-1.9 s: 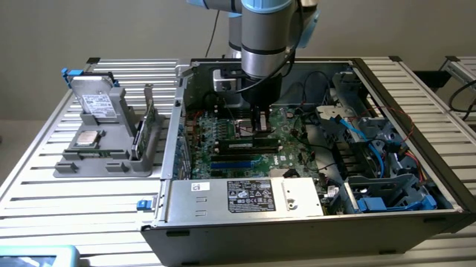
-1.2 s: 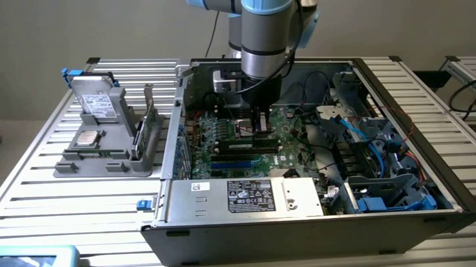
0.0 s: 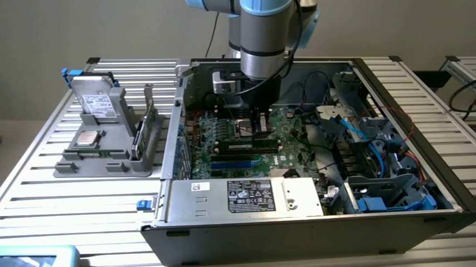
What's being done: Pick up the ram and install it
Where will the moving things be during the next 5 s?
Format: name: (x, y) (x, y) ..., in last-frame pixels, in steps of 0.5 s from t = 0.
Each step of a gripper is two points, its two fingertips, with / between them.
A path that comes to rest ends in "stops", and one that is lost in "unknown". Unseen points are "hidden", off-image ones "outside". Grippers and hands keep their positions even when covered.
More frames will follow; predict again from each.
gripper: (256, 143)/(256, 144) (256, 144)/(256, 145) (256, 144)/(256, 145) (256, 143)/(257, 146) (258, 142)/(259, 145) (264, 140)/(265, 144) (268, 138)/(270, 141) stops

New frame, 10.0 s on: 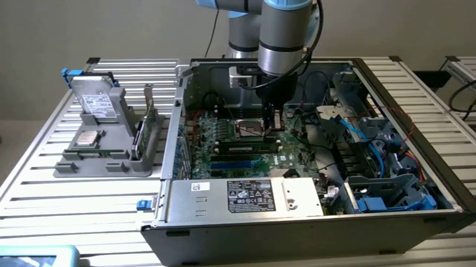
gripper: (268, 142)/(268, 142) (268, 142)/(268, 142) (268, 142)/(268, 143) (268, 143)/(268, 143) (268, 143)/(268, 143) (267, 143)/(267, 144) (266, 143)/(266, 143) (259, 142)/(259, 142) (249, 142)/(249, 143) (241, 142)/(241, 142) (239, 142)/(239, 142)

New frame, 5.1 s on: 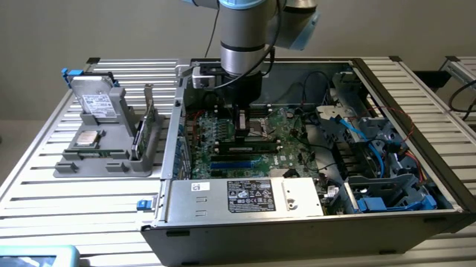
gripper: (239, 142)/(239, 142) (239, 142)/(239, 142) (239, 143)/(239, 143) (239, 143)/(239, 143) (239, 143)/(239, 144) (239, 144)/(239, 144) (238, 144)/(238, 144) (240, 142)/(240, 142) (245, 141)/(245, 141) (250, 139)/(250, 139) (256, 138)/(256, 138)

